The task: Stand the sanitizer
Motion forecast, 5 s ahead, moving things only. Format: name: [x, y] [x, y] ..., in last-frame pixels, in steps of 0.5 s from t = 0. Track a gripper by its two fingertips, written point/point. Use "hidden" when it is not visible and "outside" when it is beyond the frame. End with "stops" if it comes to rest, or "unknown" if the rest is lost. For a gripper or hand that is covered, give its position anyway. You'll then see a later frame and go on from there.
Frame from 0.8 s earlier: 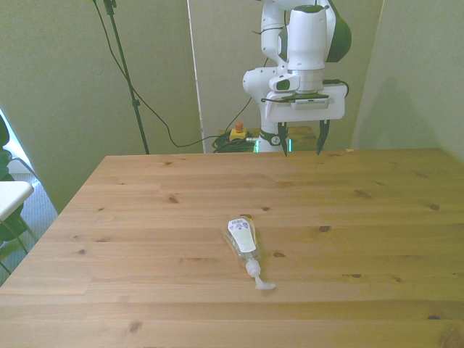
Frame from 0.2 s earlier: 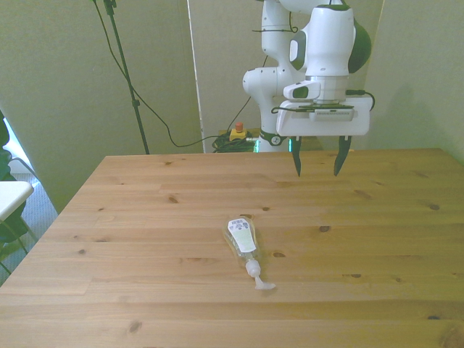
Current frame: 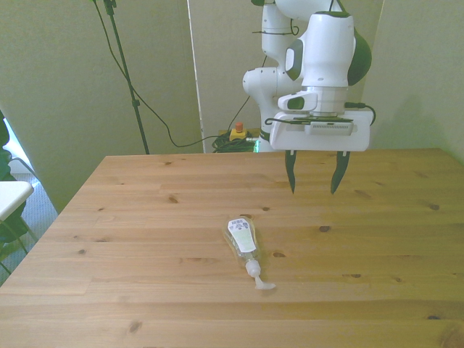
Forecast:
clear sanitizer pump bottle: [246, 247] [246, 247] [246, 248] [245, 249] [245, 249] [242, 250] [244, 248] [282, 229] [302, 215] [311, 216] [314, 233]
robot gripper: [294, 193]/[332, 194] [257, 219]/[300, 222] [245, 241]/[288, 244] [232, 262]/[275, 266] [222, 282]/[262, 285] [229, 281]/[252, 284] [235, 276]/[249, 277] [275, 233]/[290, 234] [297, 203]/[313, 204] [305, 196]/[322, 198] [309, 212]/[323, 214]

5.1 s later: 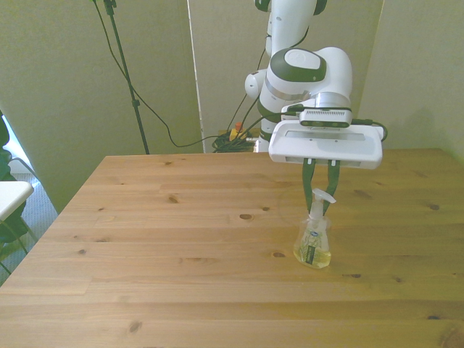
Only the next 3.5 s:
clear sanitizer pump bottle: [314, 235] [310, 231] [309, 222] stops
robot gripper: [310, 213]/[323, 215] [303, 206]/[316, 207] [289, 200]/[318, 203] [283, 202]/[323, 207] [287, 206]/[330, 210] [295, 203]/[335, 205] [302, 186]/[339, 187] [294, 170]/[329, 169]

